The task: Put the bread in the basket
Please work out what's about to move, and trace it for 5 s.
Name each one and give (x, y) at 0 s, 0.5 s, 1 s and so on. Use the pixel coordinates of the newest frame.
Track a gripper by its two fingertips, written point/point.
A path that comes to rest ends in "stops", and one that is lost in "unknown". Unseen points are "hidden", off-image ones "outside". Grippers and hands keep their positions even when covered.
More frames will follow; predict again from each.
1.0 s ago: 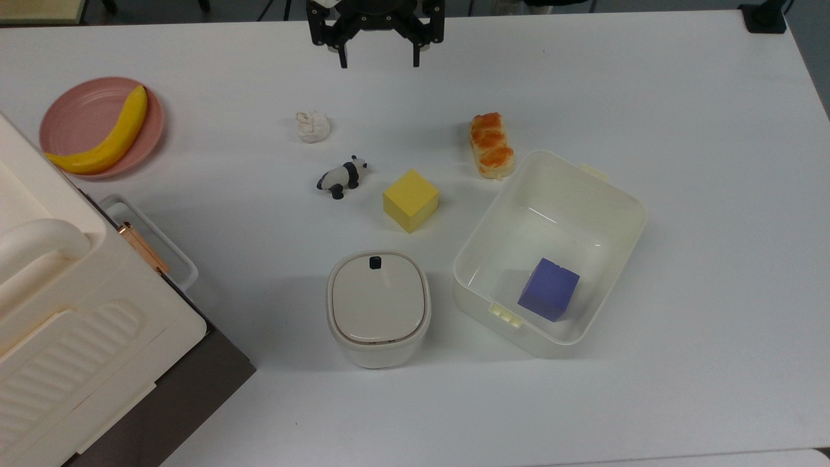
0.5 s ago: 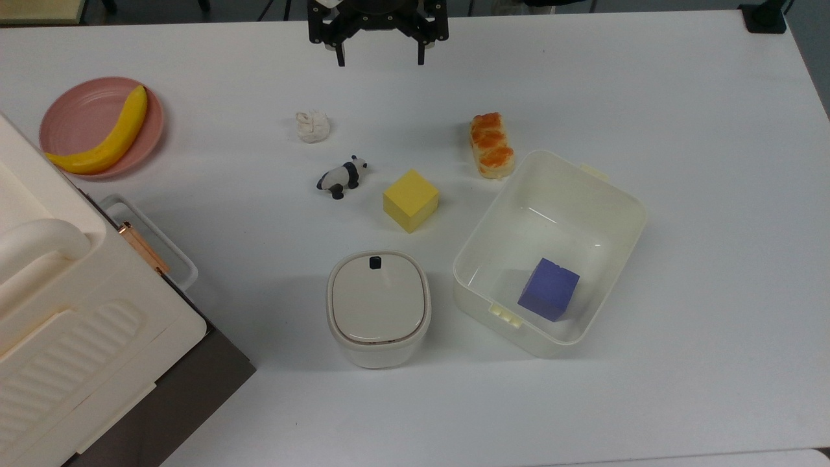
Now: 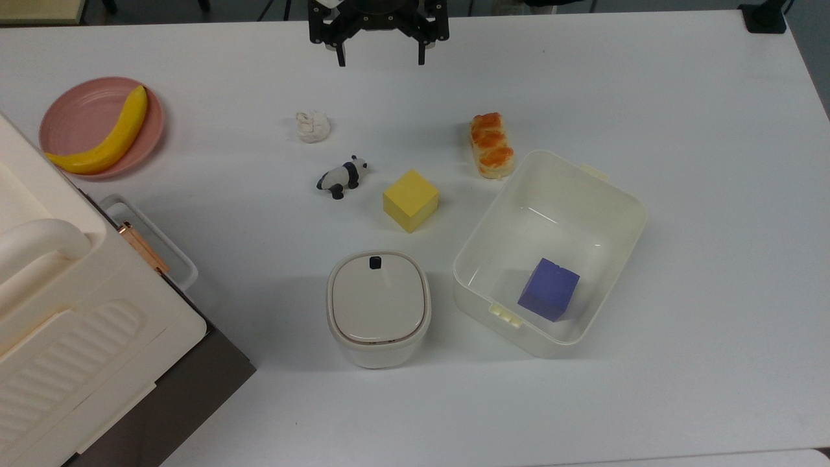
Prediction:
golden bread roll: (492, 145) (492, 145) (492, 145) (492, 145) (492, 145) (492, 145) (492, 145) (492, 145) (492, 145) (492, 142) (500, 101)
gripper: (346, 61)/(418, 59) (354, 62)/(426, 59) (354, 62)/(426, 59) (354, 62)/(426, 59) (354, 62)/(425, 59) (360, 62)/(431, 59) (401, 74)/(466, 66) (441, 97)/(499, 85) (467, 124)/(518, 112) (479, 145)/(505, 139) (493, 92)/(500, 90)

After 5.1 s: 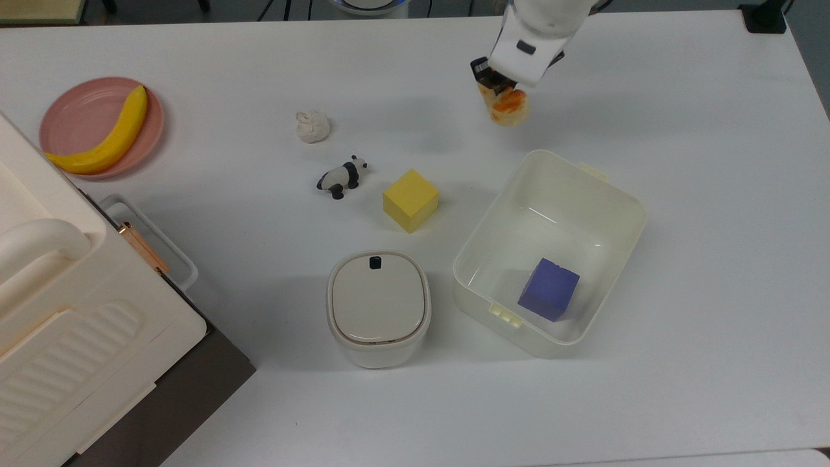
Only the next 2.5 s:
golden bread roll: (501, 95) (514, 131) (514, 234) (511, 241) stops
gripper: (497, 89)/(504, 87) (509, 125)/(517, 124) (499, 201)/(541, 209) (466, 163)/(530, 175) (393, 110)/(458, 111) (315, 74)/(385, 77)

